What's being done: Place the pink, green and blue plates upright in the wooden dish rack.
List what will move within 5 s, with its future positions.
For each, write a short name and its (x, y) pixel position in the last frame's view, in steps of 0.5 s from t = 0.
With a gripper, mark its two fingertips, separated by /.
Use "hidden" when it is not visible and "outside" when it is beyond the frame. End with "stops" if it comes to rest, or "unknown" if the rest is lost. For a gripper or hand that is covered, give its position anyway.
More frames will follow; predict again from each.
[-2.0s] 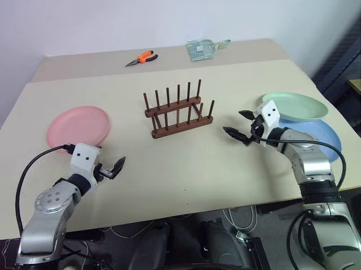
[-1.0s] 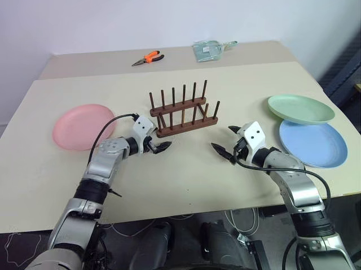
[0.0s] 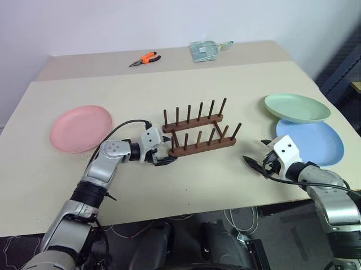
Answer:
wooden dish rack: (200, 131) (205, 131) (205, 116) (201, 115) stops
pink plate: (82, 128) (82, 128) (82, 128) (68, 129) (59, 125) (59, 125) (85, 100) (175, 41) (186, 53) (216, 43) (229, 53)
left gripper: (178, 158)/(171, 139) (182, 169)/(176, 160) (176, 139)/(171, 139) (125, 127)/(103, 121) (65, 120)/(43, 129) (64, 134)/(60, 136) (77, 123)/(74, 126) (150, 69)/(148, 73) (162, 80)/(160, 83) (122, 52)/(105, 58) (150, 141)/(138, 132)
right gripper: (243, 156)/(261, 141) (229, 148)/(233, 146) (222, 134)/(226, 133) (201, 149)/(216, 130) (188, 153)/(199, 131) (188, 152)/(199, 131) (193, 146)/(206, 124) (183, 78)/(179, 109) (193, 88)/(196, 94) (213, 80)/(215, 86) (227, 78)/(232, 76)

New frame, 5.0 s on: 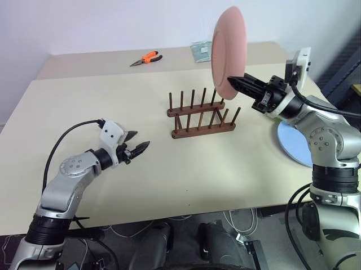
pink plate: (229, 53) (235, 71) (234, 91) stops
green plate: (298, 109) (298, 109) (298, 109) (299, 109) (301, 93) (307, 25) (231, 48) (213, 72) (208, 94) stops
blue plate: (310, 142) (310, 142) (310, 142) (310, 142) (310, 142) (310, 142) (310, 142) (310, 142) (310, 142) (310, 142) (312, 130)
left gripper: (150, 141)/(138, 132) (165, 155)/(155, 142) (166, 157)/(156, 145) (169, 160)/(159, 148) (170, 159)/(160, 147) (165, 154)/(154, 142) (154, 147)/(142, 137) (153, 147)/(140, 137) (155, 147)/(143, 138) (159, 148)/(148, 138) (165, 148)/(154, 137)
right gripper: (227, 78)/(232, 76) (234, 88)/(239, 85) (246, 91)/(259, 81) (287, 98)/(303, 88) (294, 103)/(303, 101) (300, 35)/(307, 35) (228, 59)/(234, 59) (208, 76)/(219, 73) (201, 91)/(219, 80) (241, 82)/(263, 68) (274, 114)/(291, 110)

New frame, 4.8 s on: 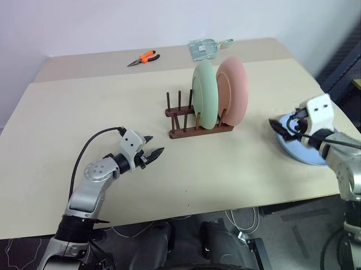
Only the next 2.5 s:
blue plate: (310, 142) (315, 113) (334, 15) (190, 28) (183, 64) (176, 100)
left gripper: (165, 147)/(153, 137) (165, 149)/(154, 139) (161, 148)/(150, 138) (141, 142)/(128, 134) (146, 146)/(133, 137) (151, 150)/(139, 141)
right gripper: (269, 119)/(290, 115) (281, 107)/(293, 103) (301, 32)/(309, 30) (197, 1)/(202, 0) (182, 32)/(188, 31) (168, 62)/(173, 62)

